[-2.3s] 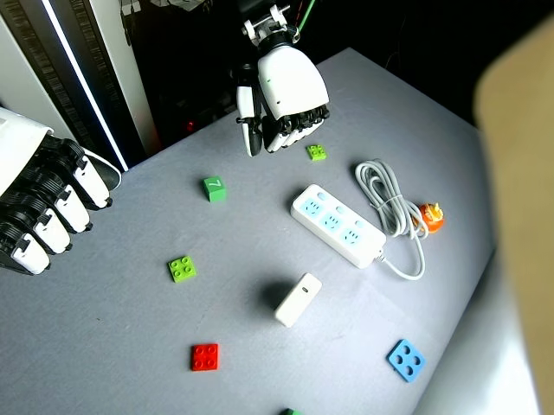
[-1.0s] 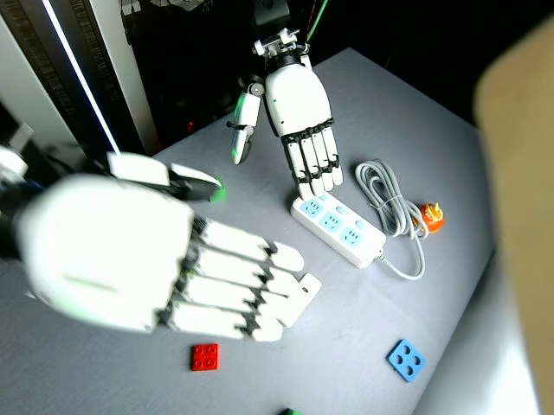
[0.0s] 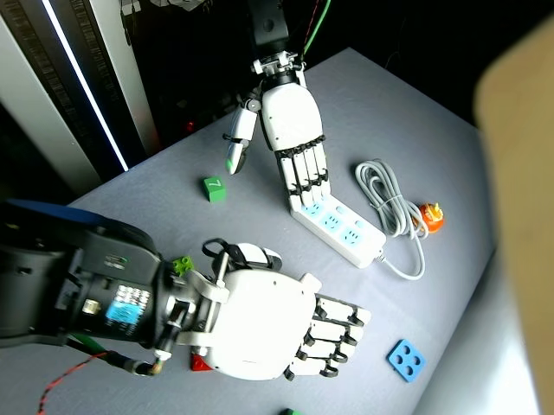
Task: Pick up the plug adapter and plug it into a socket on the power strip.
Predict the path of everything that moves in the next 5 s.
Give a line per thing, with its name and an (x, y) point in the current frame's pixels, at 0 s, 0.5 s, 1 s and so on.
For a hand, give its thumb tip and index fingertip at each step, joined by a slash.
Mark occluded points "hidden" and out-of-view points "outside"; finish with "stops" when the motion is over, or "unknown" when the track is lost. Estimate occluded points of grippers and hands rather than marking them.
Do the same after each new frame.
left robot hand: (280, 263)/(369, 316) (280, 268)/(364, 316) (281, 273)/(360, 316) (282, 278)/(356, 316) (282, 283)/(351, 316) (284, 284)/(339, 312) (286, 286)/(319, 308) (283, 287)/(311, 307) (299, 278)/(324, 296) (326, 262)/(351, 280) (346, 259)/(377, 268)

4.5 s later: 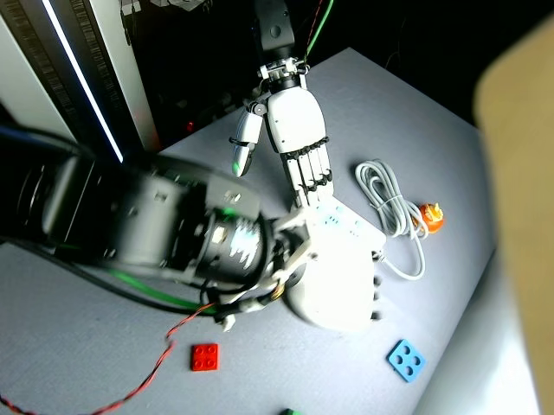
white plug adapter: hidden hidden hidden (379, 230) (373, 225) (363, 230) (358, 233) (355, 235) (355, 234) (358, 234) (360, 233)
left robot hand: (326, 262)/(351, 280) (346, 259)/(377, 268) (357, 240)/(388, 246) (366, 218)/(398, 223) (359, 215)/(392, 219) (350, 219)/(381, 224) (345, 223)/(376, 227) (341, 225)/(373, 229) (343, 225)/(374, 228) (346, 225)/(377, 228) (348, 225)/(378, 228)

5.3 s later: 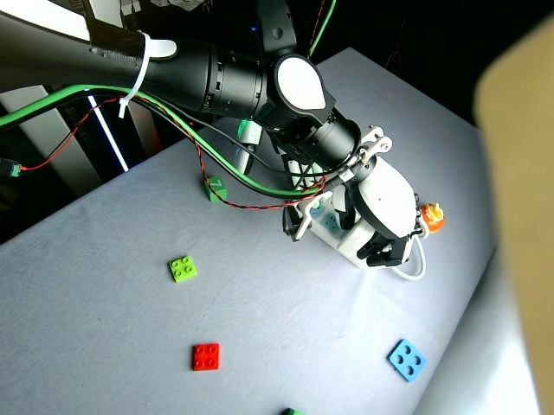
left robot hand: (347, 225)/(378, 228) (346, 226)/(377, 228) (343, 223)/(380, 230) (337, 217)/(381, 229) (337, 211)/(389, 227) (344, 200)/(407, 222) (324, 190)/(381, 210) (305, 181)/(355, 197) (272, 162)/(310, 196) (250, 165)/(269, 194) (244, 186)/(260, 205)
right robot hand: (239, 176)/(303, 208) (239, 176)/(303, 208) (239, 177)/(303, 209) (239, 177)/(303, 211) (239, 177)/(304, 212) (240, 177)/(304, 212) (249, 168)/(315, 202) (259, 159)/(326, 192) (273, 150)/(328, 168) (291, 147)/(323, 141) (306, 148)/(323, 137)

